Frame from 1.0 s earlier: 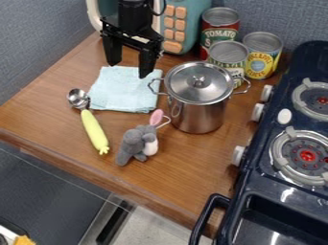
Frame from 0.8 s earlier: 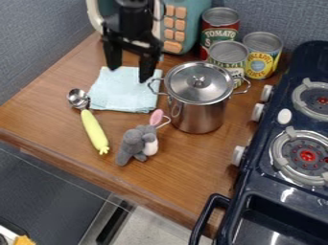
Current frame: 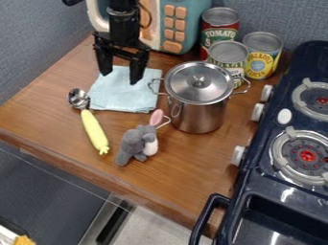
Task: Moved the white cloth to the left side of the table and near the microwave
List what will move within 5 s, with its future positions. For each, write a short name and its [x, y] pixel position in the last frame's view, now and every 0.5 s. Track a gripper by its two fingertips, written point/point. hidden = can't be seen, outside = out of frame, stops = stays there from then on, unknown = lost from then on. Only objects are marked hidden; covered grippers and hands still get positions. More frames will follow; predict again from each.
light blue cloth: [126, 89] [126, 88] [127, 86] [123, 70] [118, 75] [112, 80] [107, 85] [108, 79] [109, 73] stops
black robot gripper: [106, 75]/[134, 84] [110, 85]/[137, 94] [112, 85]/[138, 93] [109, 69]/[134, 76] [102, 74]/[128, 82] [96, 79]/[122, 87] [89, 83]/[116, 93] [91, 74]/[119, 82] [94, 64]/[121, 71] [93, 66]/[121, 74] [88, 48]/[118, 55]

